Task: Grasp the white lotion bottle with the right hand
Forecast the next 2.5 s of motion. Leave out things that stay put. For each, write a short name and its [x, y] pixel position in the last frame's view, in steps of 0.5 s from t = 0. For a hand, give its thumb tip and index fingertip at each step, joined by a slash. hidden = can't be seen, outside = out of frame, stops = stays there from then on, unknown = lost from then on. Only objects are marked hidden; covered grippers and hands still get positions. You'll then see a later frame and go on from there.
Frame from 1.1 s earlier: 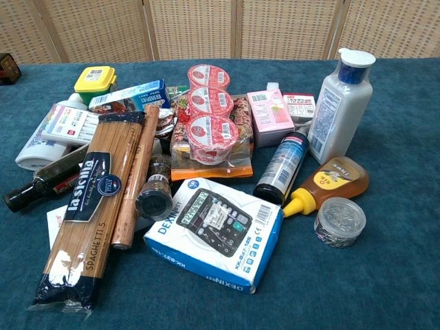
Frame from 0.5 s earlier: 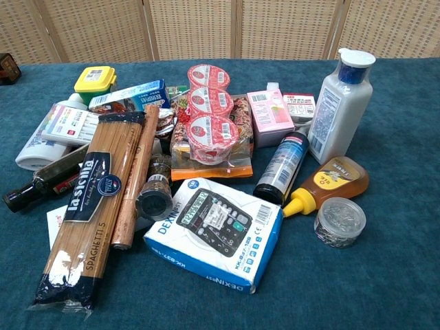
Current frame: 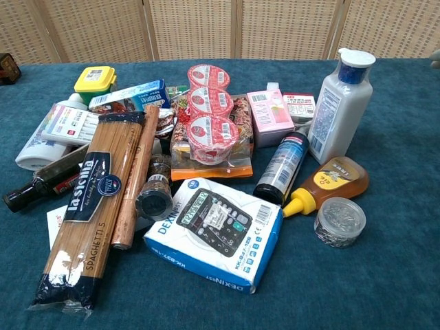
robot hand: [439, 117]/[430, 57] [400, 112]/[384, 56] [375, 101]/[362, 51] [352, 106]/[341, 63] [335, 107]/[326, 75] [324, 99]/[317, 81]

